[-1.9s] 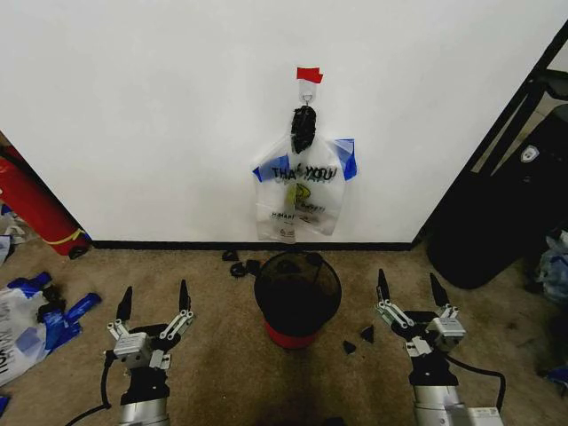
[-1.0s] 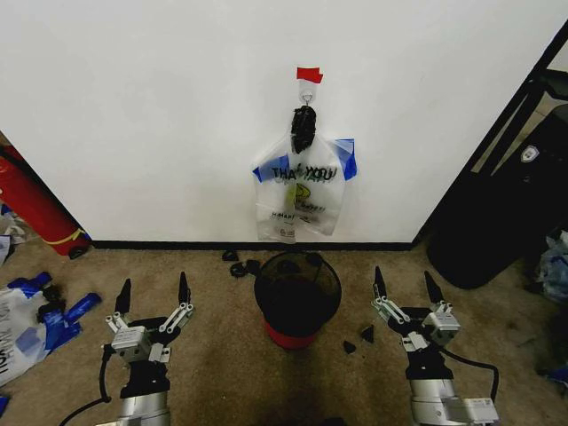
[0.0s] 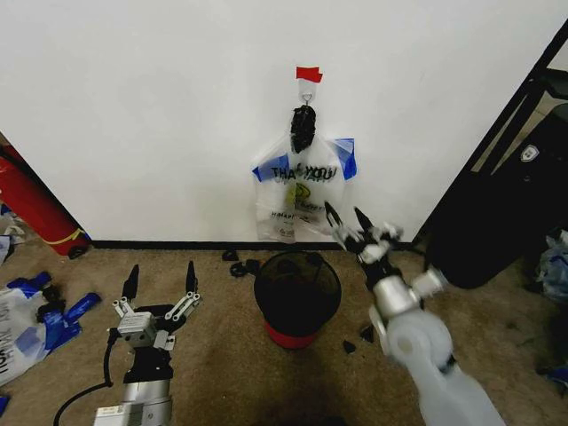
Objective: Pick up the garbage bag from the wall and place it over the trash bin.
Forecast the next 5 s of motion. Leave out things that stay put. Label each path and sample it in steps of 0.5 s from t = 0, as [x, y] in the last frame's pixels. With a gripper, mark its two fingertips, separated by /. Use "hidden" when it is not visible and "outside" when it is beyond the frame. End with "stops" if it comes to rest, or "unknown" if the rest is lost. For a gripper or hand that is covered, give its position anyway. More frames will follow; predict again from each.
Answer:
translucent plastic bag with blue handles: [302, 183] [302, 183] [302, 183] [302, 183] [301, 183] [303, 186] [307, 191] [311, 195] [313, 204] [313, 207] [311, 201]
robot's left gripper: [140, 267]/[190, 263] [139, 272]/[190, 268] [139, 274]/[189, 269] [140, 272]/[191, 268] [140, 271]/[191, 268] [147, 273]/[198, 270] [161, 275]/[210, 273] [164, 275]/[213, 273] [170, 276]/[218, 275] [176, 278]/[223, 277] [180, 278]/[227, 279]
robot's right gripper: [353, 209]/[328, 205] [318, 166]/[299, 155] [310, 147]/[294, 135] [304, 141]/[298, 136] [308, 138]/[308, 138] [310, 172]/[310, 172] [317, 213]/[317, 213] [322, 240]/[322, 240] [329, 270]/[329, 270] [332, 289]/[332, 289] [329, 299]/[329, 299]

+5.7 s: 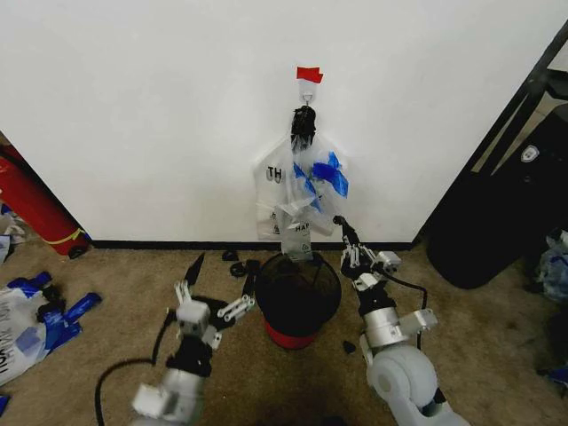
robot's left gripper: [206, 255]/[252, 265] [234, 209]/[275, 228] [310, 171]/[346, 194] [328, 176]/[358, 199] [320, 181]/[345, 196] [326, 181]/[351, 196] [323, 182]/[345, 195] [316, 188]/[334, 200] [316, 193]/[320, 196] [327, 173]/[327, 173] [307, 183]/[307, 183]
robot's right gripper: [344, 226]/[344, 226] [326, 232]/[326, 232] [344, 228]/[344, 228] [350, 229]/[350, 229] [352, 230]/[352, 230] [351, 231]/[351, 231] [356, 229]/[355, 229] [356, 228]/[356, 228] [356, 227]/[356, 227] [356, 229]/[355, 229] [366, 234]/[354, 236]

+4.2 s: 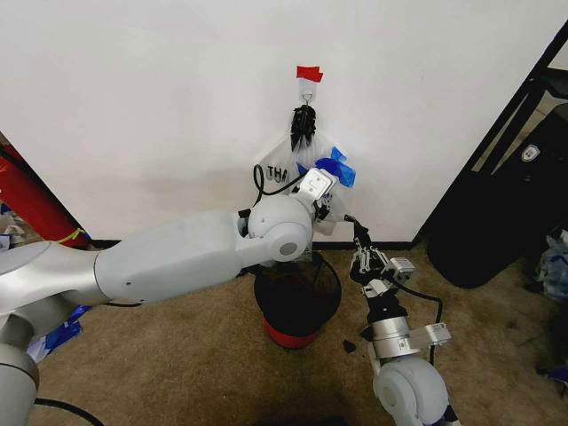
translucent plastic bag with blue handles: [313, 195] [311, 196] [311, 196] [311, 195] [311, 196] [310, 197] [307, 199] [299, 205] [304, 212] [310, 213] [304, 247]
robot's left gripper: [321, 192]/[321, 193] [315, 172]/[315, 172] [305, 188]/[305, 188] [310, 194]/[310, 194] [306, 197]/[306, 197] [302, 198]/[303, 198] [292, 197]/[292, 197] [259, 209]/[259, 209] [251, 225]/[251, 225] [248, 230]/[249, 230] [241, 250]/[242, 250]
robot's right gripper: [356, 226]/[356, 226] [355, 233]/[355, 233] [382, 216]/[361, 221] [387, 175]/[350, 190] [352, 169]/[325, 186] [343, 171]/[333, 177] [343, 175]/[343, 175] [343, 194]/[343, 194] [360, 217]/[360, 217] [381, 214]/[381, 214] [371, 228]/[371, 228]

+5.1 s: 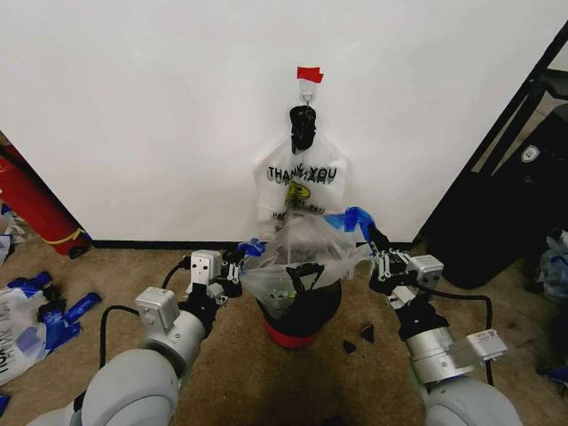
translucent plastic bag with blue handles: [303, 256] [291, 248] [293, 252] [295, 255] [296, 266] [298, 256] [294, 249] [300, 280] [304, 298] [305, 312] [304, 308]
robot's left gripper: [242, 249]/[242, 249] [230, 227]/[230, 227] [219, 223]/[220, 223] [218, 222]/[219, 222] [238, 240]/[238, 240] [252, 227]/[252, 227] [240, 189]/[240, 189] [249, 265]/[249, 265] [252, 303]/[252, 303] [253, 340]/[254, 340] [256, 332]/[256, 332]
robot's right gripper: [370, 230]/[370, 230] [348, 228]/[348, 228] [328, 216]/[328, 216] [329, 186]/[328, 186] [338, 219]/[337, 218] [356, 209]/[356, 209] [350, 176]/[350, 176] [354, 249]/[354, 249] [361, 286]/[361, 286] [365, 314]/[365, 314] [357, 303]/[357, 303]

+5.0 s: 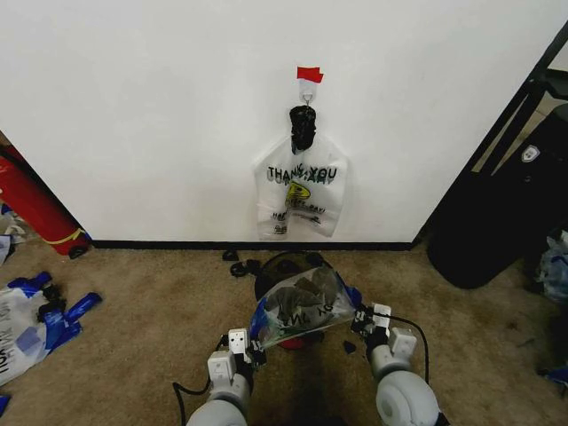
robot's left gripper: [256, 332]/[256, 332] [256, 324]/[257, 324] [241, 343]/[263, 342] [212, 326]/[252, 326] [242, 338]/[280, 339] [245, 318]/[283, 324] [240, 255]/[275, 264] [249, 240]/[276, 248] [250, 248]/[274, 256] [261, 261]/[276, 267] [273, 267]/[274, 268]
robot's right gripper: [357, 303]/[357, 303] [356, 295]/[353, 295] [378, 302]/[359, 299] [398, 301]/[364, 296] [401, 296]/[367, 290] [404, 298]/[370, 292] [411, 281]/[375, 276] [475, 284]/[425, 281] [493, 285]/[439, 276] [491, 276]/[435, 266] [495, 280]/[439, 269]

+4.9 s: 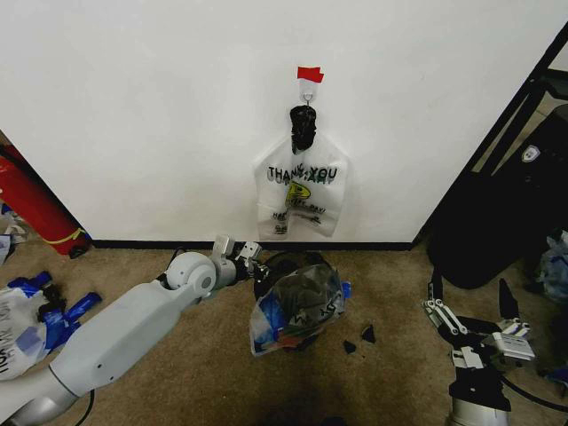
translucent plastic bag with blue handles: [297, 307] [291, 293] [282, 287] [280, 293] [286, 295] stops
black mesh trash bin with red base: [296, 298] [284, 285] [270, 280] [263, 286] [270, 293] stops
robot's left gripper: [271, 267]/[275, 268] [269, 259]/[269, 259] [233, 265]/[233, 265] [230, 282]/[230, 282] [237, 284]/[239, 283] [226, 282]/[243, 274] [197, 241]/[233, 237] [147, 220]/[185, 217] [129, 223]/[169, 217] [136, 227]/[175, 220] [149, 231]/[187, 225]
robot's right gripper: [495, 280]/[438, 269] [495, 281]/[439, 270] [478, 279]/[424, 268] [471, 280]/[418, 270] [469, 281]/[417, 271] [465, 281]/[413, 271] [436, 284]/[392, 275] [368, 274]/[335, 270] [336, 290]/[301, 285] [336, 298]/[303, 292] [348, 301]/[314, 295]

